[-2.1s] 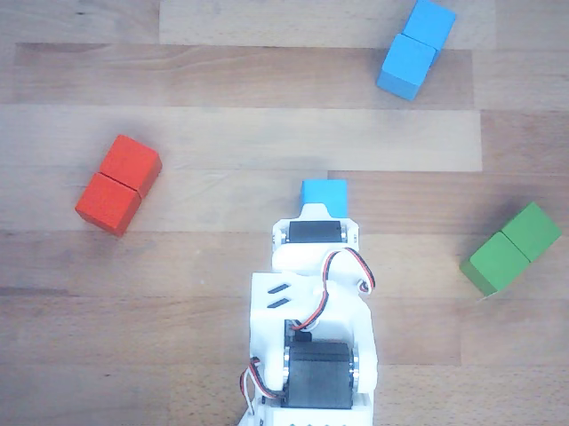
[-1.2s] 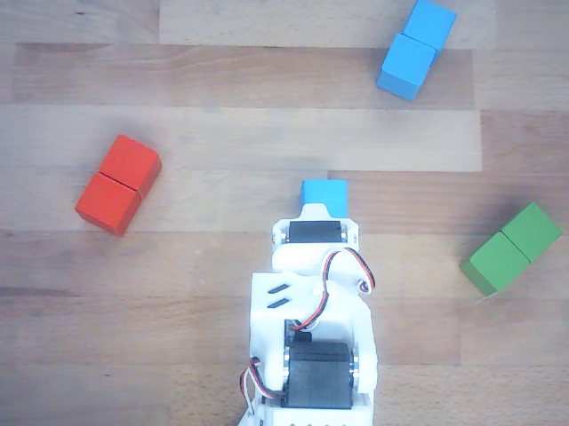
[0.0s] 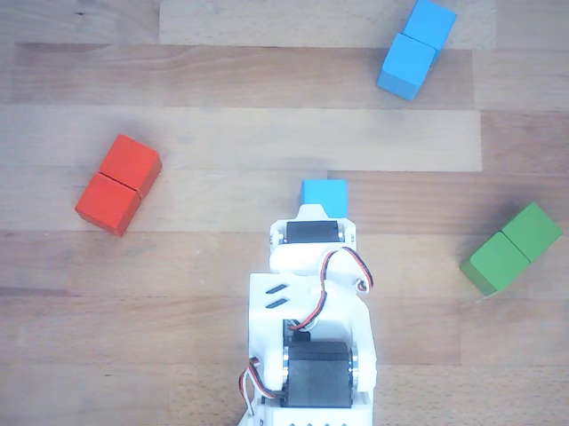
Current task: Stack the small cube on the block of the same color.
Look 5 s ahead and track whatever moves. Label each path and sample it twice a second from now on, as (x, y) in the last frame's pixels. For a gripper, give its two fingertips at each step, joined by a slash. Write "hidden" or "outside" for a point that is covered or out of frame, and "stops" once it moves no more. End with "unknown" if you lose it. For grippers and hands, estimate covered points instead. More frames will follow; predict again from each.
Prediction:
white robot gripper: (312, 236)/(312, 250) (311, 215)/(312, 234) (310, 193)/(311, 217) (309, 172)/(311, 207) (308, 158)/(312, 221) (311, 166)/(314, 225) (318, 170)/(319, 224) (325, 175)/(324, 223) (325, 186)/(325, 225) (332, 144)/(330, 183) (361, 85)/(357, 124)

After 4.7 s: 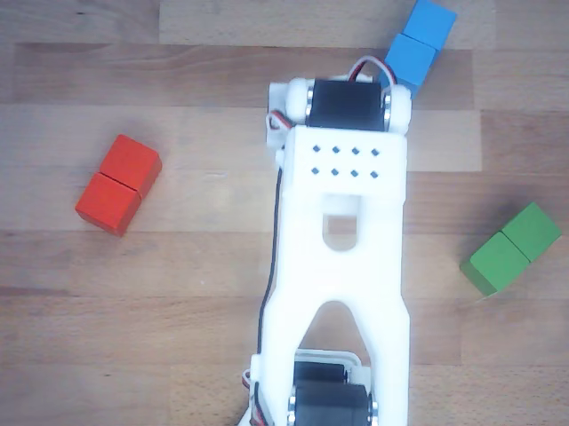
white robot gripper: (336, 115)/(333, 155) (378, 64)/(372, 104) (414, 23)/(406, 62) (423, 24)/(413, 63) (423, 31)/(413, 70) (421, 37)/(412, 77) (415, 26)/(404, 78) (409, 11)/(394, 80) (443, 16)/(421, 85) (521, 40)/(487, 105) (523, 69)/(491, 126)

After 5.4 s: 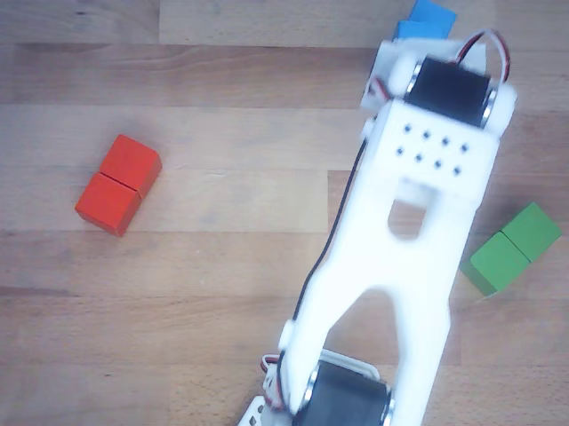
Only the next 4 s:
white robot gripper: (439, 75)/(418, 130) (372, 146)/(363, 186) (304, 217)/(309, 241) (318, 217)/(318, 240) (319, 231)/(318, 254) (319, 232)/(318, 254) (320, 236)/(319, 254) (321, 248)/(320, 255) (321, 248)/(320, 255)

